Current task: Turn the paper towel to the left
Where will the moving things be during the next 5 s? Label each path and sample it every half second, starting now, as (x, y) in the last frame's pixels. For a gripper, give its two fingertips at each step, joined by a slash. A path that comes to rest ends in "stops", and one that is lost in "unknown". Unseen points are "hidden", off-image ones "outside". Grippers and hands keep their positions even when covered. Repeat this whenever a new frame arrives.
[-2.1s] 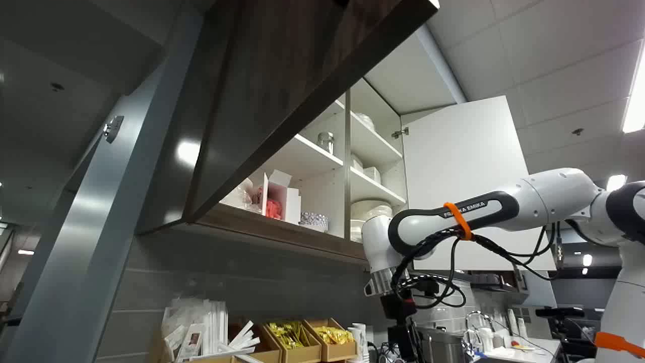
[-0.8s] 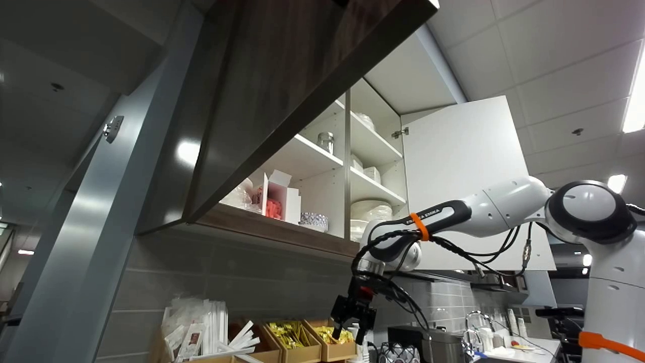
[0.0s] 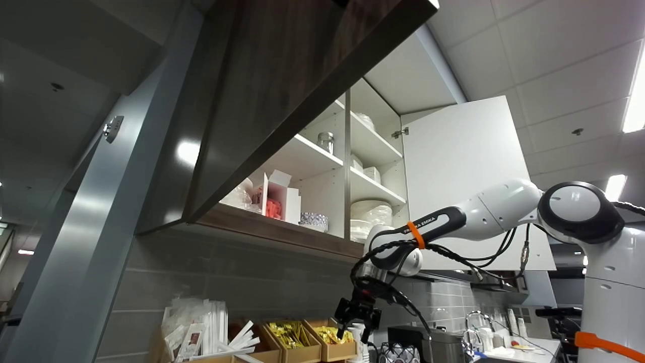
gripper: (363, 342)/(340, 338) (362, 346)/(339, 343) (368, 356)/(345, 356) outside outside outside outside (358, 362)/outside (364, 358)/(362, 359) stops

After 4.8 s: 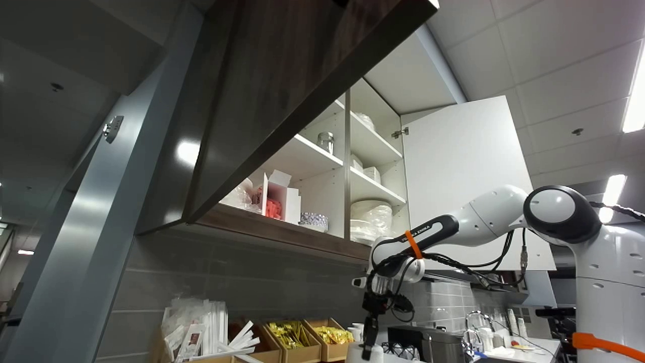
gripper: (365, 357)/(366, 359) (368, 361)/outside outside outside outside outside outside outside (361, 359)/outside (358, 360)/outside (361, 362)/outside

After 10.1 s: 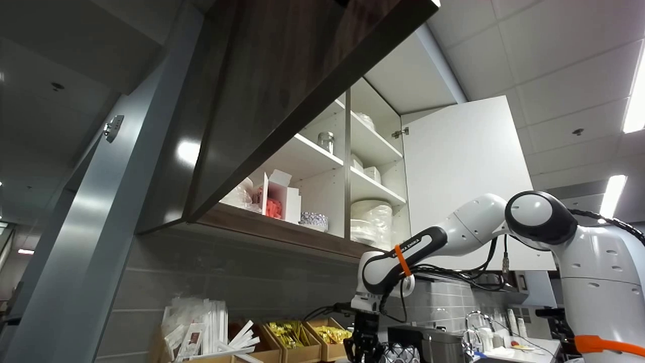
gripper: outside outside (352, 356)/outside (351, 348)/(376, 357) (354, 352)/(381, 361) (352, 355)/outside (344, 355)/outside (344, 359)/outside outside outside outside

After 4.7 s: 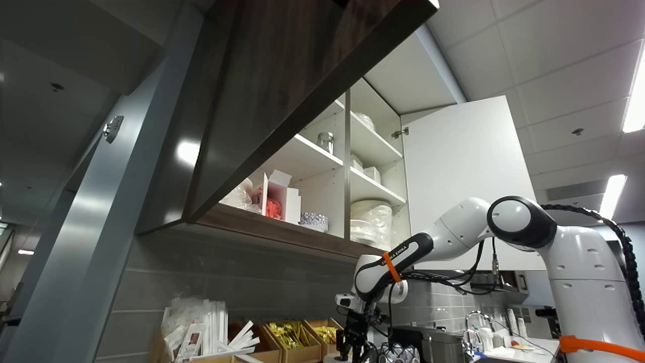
gripper: outside outside outside (357, 360)/(364, 362) (357, 358)/(364, 360) outside outside outside outside (355, 353)/(379, 361) (356, 340)/(381, 350)

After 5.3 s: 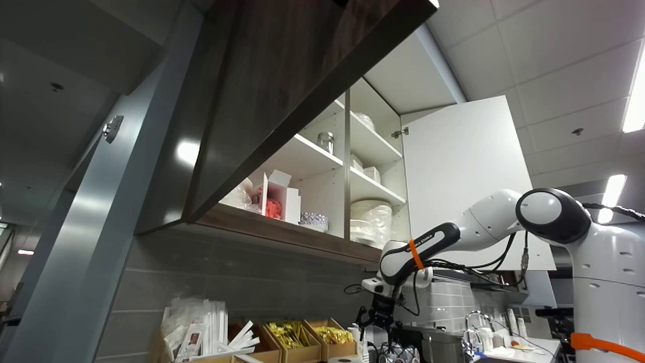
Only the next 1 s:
gripper: (362, 341)/(387, 352) (377, 344)/(403, 352) (380, 337)/(401, 347)

